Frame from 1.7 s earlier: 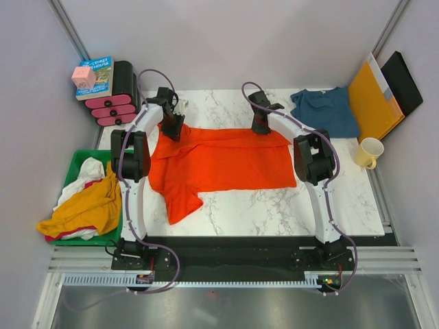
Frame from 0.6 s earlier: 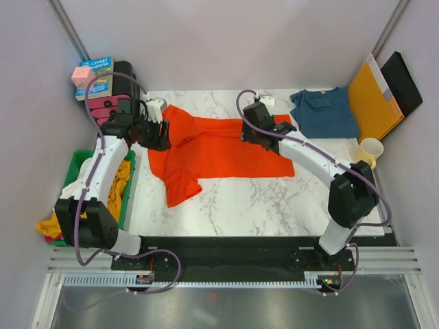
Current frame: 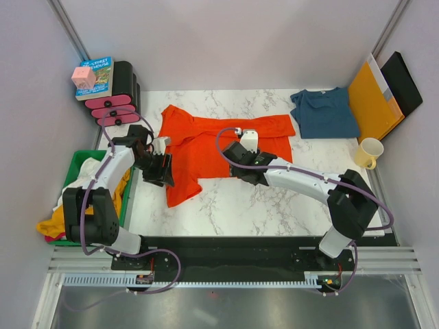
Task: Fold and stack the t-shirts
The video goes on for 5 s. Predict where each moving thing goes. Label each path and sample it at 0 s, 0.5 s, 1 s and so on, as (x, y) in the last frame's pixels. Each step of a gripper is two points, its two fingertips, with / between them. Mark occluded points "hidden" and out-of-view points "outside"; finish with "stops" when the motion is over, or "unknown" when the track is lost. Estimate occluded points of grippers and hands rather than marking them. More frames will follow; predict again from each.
robot's left gripper: (163, 185)/(174, 185) (159, 176)/(168, 177) (170, 174)/(179, 172) (161, 163)/(173, 163) (153, 159)/(167, 163) (155, 159)/(173, 166) (153, 157)/(172, 163) (153, 156)/(172, 163) (157, 141)/(178, 145) (157, 172)/(175, 160) (167, 209)/(182, 199)
robot's right gripper: (236, 169)/(250, 169) (247, 176)/(260, 177) (249, 182)/(262, 182) (248, 182)/(262, 182) (248, 175)/(262, 174) (254, 173)/(268, 172) (250, 166)/(265, 164) (259, 160)/(274, 159) (266, 169)/(282, 168) (267, 170)/(283, 169) (266, 173)/(282, 171)

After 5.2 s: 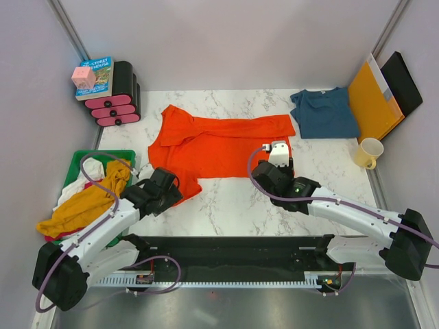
orange t-shirt: (214, 151) (214, 151) (214, 151) (214, 151) (214, 151) (214, 151) (214, 151) (216, 152) (221, 156) (223, 160) (225, 162)
robot's left gripper: (165, 206)/(179, 196) (163, 202)/(171, 196) (165, 201)/(171, 197) (169, 204)/(169, 204) (169, 204)/(169, 204) (170, 199)/(170, 199) (170, 199)/(170, 199) (171, 198)/(171, 198) (169, 190)/(169, 190) (165, 190)/(165, 190) (165, 196)/(165, 196)
robot's right gripper: (267, 175)/(282, 173) (267, 177)/(283, 175) (268, 177)/(283, 176) (265, 178)/(281, 176) (292, 171)/(305, 174) (285, 171)/(298, 175) (284, 171)/(295, 175) (289, 175)/(289, 175) (296, 178)/(296, 178) (302, 182)/(302, 182) (307, 181)/(307, 181)

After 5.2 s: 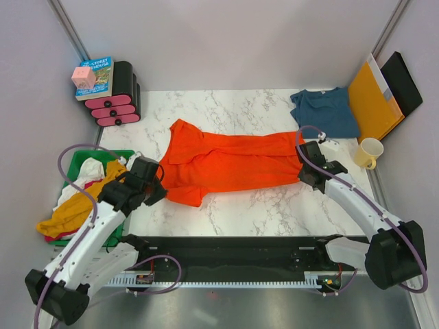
orange t-shirt: (226, 163) (226, 159) (227, 154) (228, 150) (228, 150) (228, 150) (228, 150) (229, 152) (231, 155) stops
robot's left gripper: (165, 193)/(165, 193) (172, 165)/(172, 165) (175, 146)/(175, 146) (178, 125)/(178, 125) (182, 125)/(182, 125) (177, 127)/(184, 125) (183, 155)/(187, 154) (177, 165)/(181, 163) (174, 171)/(176, 170) (192, 150)/(195, 149) (194, 158)/(196, 157)
robot's right gripper: (308, 177)/(308, 177) (307, 167)/(307, 167) (309, 160)/(309, 160) (305, 147)/(305, 147) (302, 147)/(302, 147) (298, 139)/(310, 145) (292, 158)/(300, 162) (298, 166)/(306, 171) (300, 170)/(309, 176) (293, 170)/(301, 174) (286, 168)/(292, 170)

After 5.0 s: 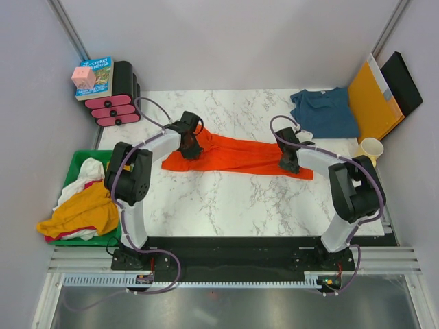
robot's left gripper: (195, 158)/(197, 157) (179, 160)/(180, 159) (183, 150)/(188, 147) (192, 149)/(196, 148) (196, 150)/(199, 149) (202, 144)/(202, 144) (195, 153)/(202, 150) (194, 154)/(201, 151) (199, 156)/(199, 156) (204, 145)/(204, 145) (215, 136)/(215, 136)
robot's right gripper: (286, 168)/(292, 170) (287, 169)/(293, 173) (277, 153)/(290, 158) (270, 151)/(284, 154) (272, 156)/(286, 158) (273, 160)/(287, 162) (272, 162)/(286, 164) (272, 164)/(286, 166) (272, 164)/(285, 166) (271, 165)/(284, 167) (271, 168)/(285, 170)

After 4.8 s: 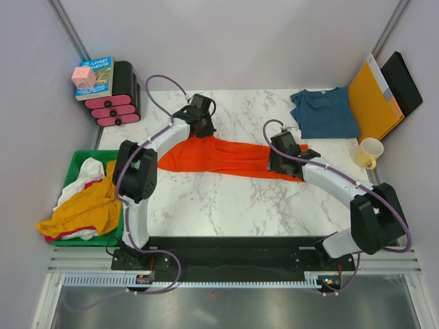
orange t-shirt: (228, 157) (229, 157) (231, 157) (233, 156) (236, 156) (236, 157) (236, 160) (234, 164) (232, 166) (230, 172) (230, 177)
robot's left gripper: (212, 134)/(212, 134) (217, 141)/(224, 139) (199, 146)/(212, 142) (191, 173)/(203, 169) (191, 170)/(203, 166) (191, 171)/(204, 166) (182, 165)/(194, 159) (186, 152)/(197, 146) (199, 136)/(209, 132) (215, 133)/(226, 127) (205, 126)/(219, 120)
robot's right gripper: (271, 167)/(284, 169) (271, 168)/(285, 170) (278, 166)/(290, 169) (279, 152)/(288, 156) (280, 135)/(290, 139) (285, 149)/(287, 149) (288, 160)/(290, 161) (285, 172)/(287, 173) (268, 193)/(271, 194) (240, 213)/(246, 212) (243, 153)/(255, 153)

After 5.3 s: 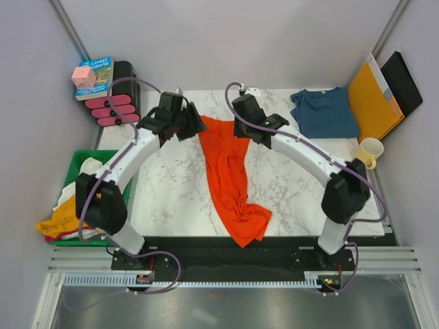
orange t-shirt: (230, 177) (230, 177) (233, 168) (237, 155) (237, 155) (239, 157) (237, 160) (232, 168) (228, 173) stops
robot's left gripper: (196, 134)/(207, 129) (187, 186)/(198, 182) (184, 193)/(196, 189) (185, 197)/(198, 193) (206, 195)/(220, 194) (230, 199)/(244, 199) (230, 213)/(230, 213) (199, 222)/(207, 222) (199, 228)/(211, 228) (208, 208)/(220, 207) (227, 159)/(233, 158)
robot's right gripper: (238, 130)/(238, 130) (236, 145)/(236, 145) (235, 130)/(235, 130) (238, 118)/(242, 119) (246, 112)/(255, 113) (263, 146)/(272, 147) (267, 159)/(276, 160) (266, 167)/(275, 168) (254, 212)/(264, 210) (235, 178)/(240, 177) (240, 154)/(240, 154)

